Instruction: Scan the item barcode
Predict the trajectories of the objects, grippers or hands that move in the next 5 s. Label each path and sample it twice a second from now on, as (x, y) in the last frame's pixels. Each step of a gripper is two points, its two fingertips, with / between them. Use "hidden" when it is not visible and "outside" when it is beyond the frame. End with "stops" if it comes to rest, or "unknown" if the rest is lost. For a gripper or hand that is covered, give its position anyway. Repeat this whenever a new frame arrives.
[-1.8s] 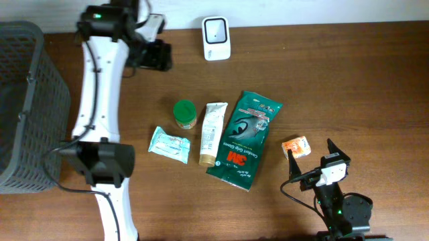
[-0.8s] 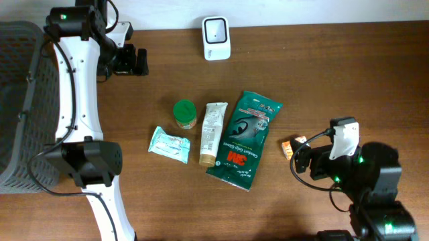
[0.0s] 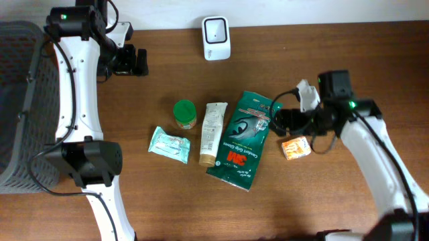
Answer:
small orange packet: (296, 147) hidden hidden hidden hidden (306, 134) (304, 134) (298, 120) (293, 99) (291, 93) (257, 45)
robot's right gripper: (272, 125)/(297, 126) (290, 151)/(294, 151) (292, 166)/(293, 166) (292, 141)/(293, 141) (310, 128)/(326, 132) (305, 142)/(314, 145) (307, 139)/(313, 142) (302, 129)/(302, 129) (295, 107)/(295, 107) (293, 113)/(293, 113) (257, 59)/(257, 59)

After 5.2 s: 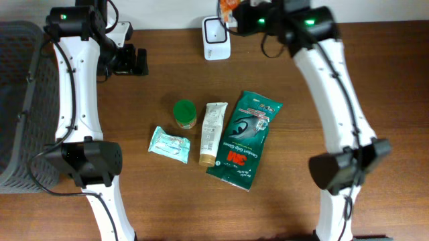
small orange packet: (229, 7) (204, 9) (203, 19) (313, 53) (354, 108) (356, 135) (356, 135) (356, 135) (356, 135) hidden (356, 135)
green 3M glove package: (245, 140) (245, 140) (245, 140) (245, 140) (245, 140) (245, 140) (245, 140) (239, 138) (258, 131) (294, 129) (283, 136)
white tube with gold cap: (212, 133) (212, 133) (212, 133) (212, 133) (212, 133) (212, 133) (212, 133) (208, 133) (202, 133) stops
robot's right gripper: (234, 12)/(235, 12) (222, 19)/(222, 18) (222, 31)/(222, 31) (323, 33)/(323, 33) (354, 124)/(354, 124) (338, 105)/(351, 114) (274, 130)/(286, 136) (238, 133)/(254, 143) (249, 133)/(249, 133) (316, 121)/(316, 121) (248, 119)/(267, 112)

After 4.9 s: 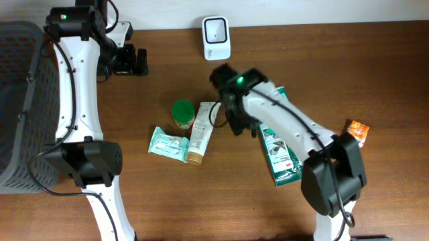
green 3M glove package: (283, 136) (283, 136) (271, 136) (255, 134) (251, 134) (251, 133) (253, 132) (254, 131) (255, 130) (263, 119) (271, 100)
robot's left gripper: (114, 73)/(147, 72) (114, 73)/(147, 72) (130, 45)/(161, 44) (238, 94)/(238, 94) (245, 125)/(245, 125) (244, 126)/(244, 126) (244, 127)/(244, 127) (244, 127)/(244, 127) (243, 129)/(246, 129) (183, 52)/(197, 50) (114, 54)/(146, 44)
robot's right gripper: (243, 130)/(261, 121) (296, 126)/(311, 130) (269, 135)/(279, 138) (269, 126)/(278, 131) (270, 126)/(277, 130) (256, 126)/(260, 129) (263, 129)/(269, 134) (251, 140)/(257, 144) (262, 123)/(262, 123) (278, 114)/(278, 114) (288, 102)/(288, 101)

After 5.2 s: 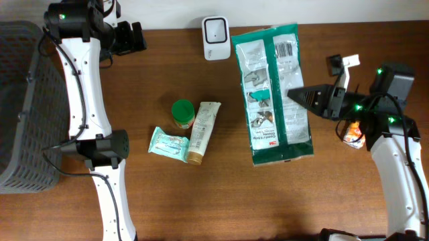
green 3M glove package: (273, 94) (276, 63) (272, 42) (254, 43) (249, 41) (258, 37) (282, 53) (307, 82) (323, 110) (334, 129) (334, 129)
robot's right gripper: (290, 94)/(290, 94) (260, 98)/(260, 98) (256, 14)/(256, 14) (240, 44)/(240, 44) (253, 40)/(253, 40) (250, 40)/(250, 40) (271, 31)/(271, 31) (334, 79)/(334, 79) (344, 116)/(362, 126) (288, 92)/(317, 100) (209, 116)/(227, 122)

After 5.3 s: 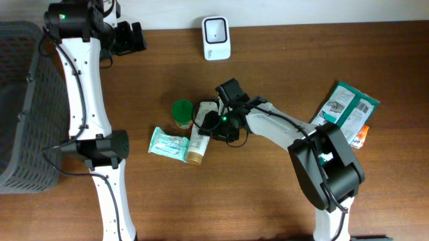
white tube with gold cap: (202, 133) (203, 134) (239, 127) (246, 126) (236, 119) (235, 117) (235, 119) (234, 126) (233, 134) (235, 136) (243, 131)
robot's right gripper: (200, 133)/(213, 137) (206, 134)/(206, 134) (253, 127)/(262, 131) (257, 148)/(267, 149) (224, 133)/(234, 134) (236, 76)/(241, 76) (243, 95)/(248, 95) (257, 130)/(263, 130) (230, 112)/(236, 109) (198, 136)/(202, 132) (218, 117)/(224, 115)

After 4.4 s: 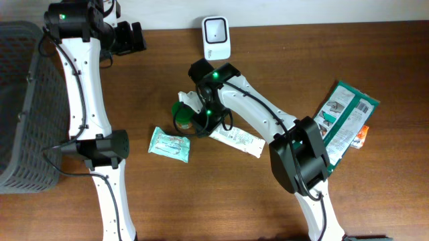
white tube with gold cap: (234, 137) (241, 133) (251, 124) (251, 124) (247, 124) (245, 123) (251, 117) (252, 120) (267, 125) (257, 132) (257, 132)
robot's right gripper: (199, 136)/(203, 132) (208, 125)/(213, 122) (228, 110)/(235, 109) (251, 128)/(262, 130) (242, 129)/(253, 133) (244, 130)/(244, 130) (249, 125)/(249, 125) (251, 129)/(251, 129) (265, 131)/(266, 131) (255, 137)/(259, 136) (255, 136)/(255, 136)

